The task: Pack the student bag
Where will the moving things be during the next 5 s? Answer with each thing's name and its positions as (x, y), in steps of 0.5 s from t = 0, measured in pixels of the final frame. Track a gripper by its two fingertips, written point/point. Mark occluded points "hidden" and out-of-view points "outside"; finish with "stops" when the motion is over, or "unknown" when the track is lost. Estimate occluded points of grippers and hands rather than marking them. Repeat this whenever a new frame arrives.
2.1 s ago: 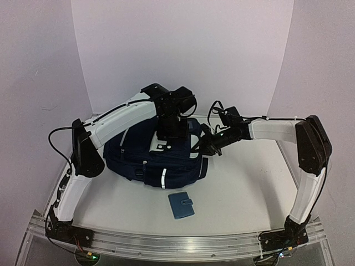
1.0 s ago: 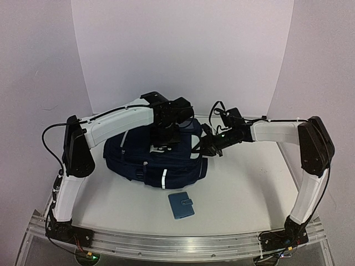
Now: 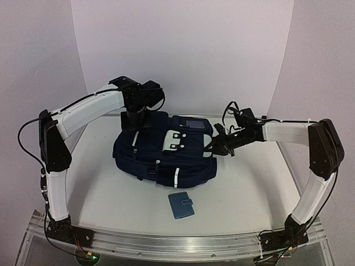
robot's left gripper: (135, 132)/(140, 131) (167, 144)/(187, 148) (170, 145)/(189, 149) (174, 142)/(175, 142) (144, 138)/(145, 138) (134, 146)/(148, 140) (139, 147)/(151, 140) (138, 145)/(153, 137) (132, 142)/(151, 134) (141, 135)/(161, 131) (163, 184)/(179, 193)
robot's right gripper: (206, 150)/(207, 151) (206, 150)/(207, 151) (206, 150)/(207, 151) (206, 150)/(207, 151) (204, 149)/(204, 150) (205, 149)/(205, 150) (207, 147)/(208, 149) (211, 145)/(217, 151) (218, 136)/(226, 141) (219, 148)/(226, 152) (221, 165)/(228, 168)

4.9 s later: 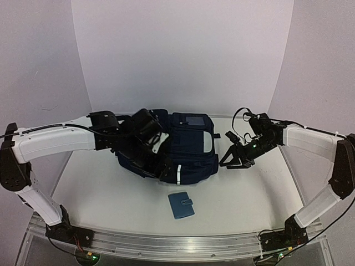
blue wallet with snap tab: (181, 205) (181, 205) (181, 205) (181, 206) (186, 200) (192, 192) (199, 184) (206, 171) (205, 163) (203, 153) (202, 142)
robot's left gripper: (157, 172)/(173, 179) (170, 199)/(186, 212) (172, 191)/(189, 205) (172, 196)/(187, 208) (178, 200)/(183, 204) (182, 197)/(182, 198) (197, 175)/(197, 176) (204, 161)/(204, 162) (196, 148)/(200, 152) (184, 141)/(201, 150) (195, 138)/(196, 139)
robot's right gripper: (220, 164)/(227, 167) (224, 171)/(231, 174) (226, 172)/(233, 174) (226, 171)/(233, 174) (225, 170)/(232, 173) (224, 168)/(231, 170) (220, 163)/(225, 166) (213, 164)/(215, 162) (208, 156)/(208, 156) (207, 150)/(207, 150) (203, 124)/(206, 129)

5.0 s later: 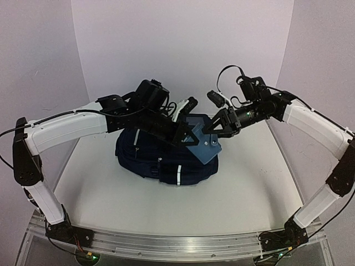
blue wallet with snap tab: (202, 144) (202, 124) (201, 104) (201, 87) (200, 92) (199, 100) (198, 103) stops
robot's left gripper: (196, 142)/(197, 143) (186, 107)/(188, 107) (187, 90)/(188, 89) (193, 89)/(194, 87) (187, 95)/(194, 88) (197, 97)/(198, 96) (195, 102)/(196, 101) (196, 104)/(197, 103) (196, 105)/(196, 104) (194, 101)/(195, 99) (194, 100)/(194, 99)
robot's right gripper: (203, 131)/(205, 135) (213, 85)/(215, 97) (208, 101)/(208, 105) (206, 97)/(206, 98) (207, 105)/(207, 106) (205, 105)/(206, 112) (204, 88)/(205, 104) (203, 88)/(204, 97) (201, 94)/(202, 99) (202, 96)/(202, 101) (200, 97)/(200, 102)

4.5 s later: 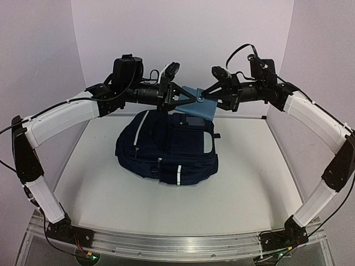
blue wallet with snap tab: (196, 103) (196, 103) (196, 103) (196, 103) (195, 103) (194, 105) (184, 107) (164, 119) (152, 131) stops
robot's left gripper: (194, 101)/(195, 100) (194, 100)/(194, 99) (194, 101)/(194, 99) (195, 102)/(195, 100) (188, 105)/(192, 99) (179, 105)/(182, 97) (183, 105)/(183, 103) (156, 118)/(157, 116) (145, 129)/(147, 128) stops
robot's right gripper: (202, 95)/(202, 100) (200, 97)/(200, 102) (199, 98)/(198, 103) (196, 101)/(196, 104) (195, 100)/(195, 102) (195, 102)/(194, 104) (196, 97)/(195, 108) (202, 112)/(208, 120) (185, 130)/(193, 132) (170, 135)/(181, 135) (168, 141)/(181, 140)

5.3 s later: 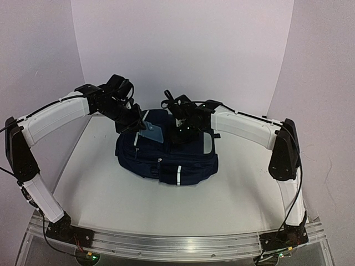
blue wallet with snap tab: (150, 131) (151, 130) (151, 130) (152, 130) (156, 127) (157, 131) (160, 134) (167, 137) (174, 139) (177, 141) hidden
robot's left gripper: (143, 130)/(145, 129) (145, 127)/(147, 126) (144, 128)/(146, 127) (144, 129)/(146, 128) (149, 125)/(151, 124) (150, 132)/(152, 131) (154, 132)/(156, 131) (160, 139)/(162, 138) (171, 139)/(173, 138) (158, 136)/(165, 132) (162, 138)/(166, 136)
robot's right gripper: (177, 141)/(178, 141) (173, 141)/(178, 141) (169, 140)/(177, 139) (174, 143)/(175, 143) (176, 141)/(176, 141) (177, 137)/(177, 137) (176, 137)/(176, 137) stops

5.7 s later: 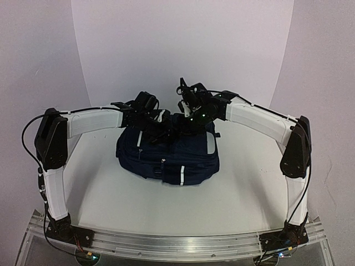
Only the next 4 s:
robot's left gripper: (178, 141)/(178, 141) (156, 127)/(165, 123) (144, 134)/(156, 128) (149, 142)/(159, 137) (159, 135)/(160, 134) (169, 133)/(170, 132) (178, 136)/(179, 136) (184, 140)/(185, 140) (187, 141)/(199, 138)
robot's right gripper: (178, 135)/(178, 135) (169, 132)/(179, 133) (185, 131)/(188, 132) (174, 144)/(177, 145) (174, 133)/(183, 136) (215, 128)/(226, 133) (213, 141)/(222, 147) stops

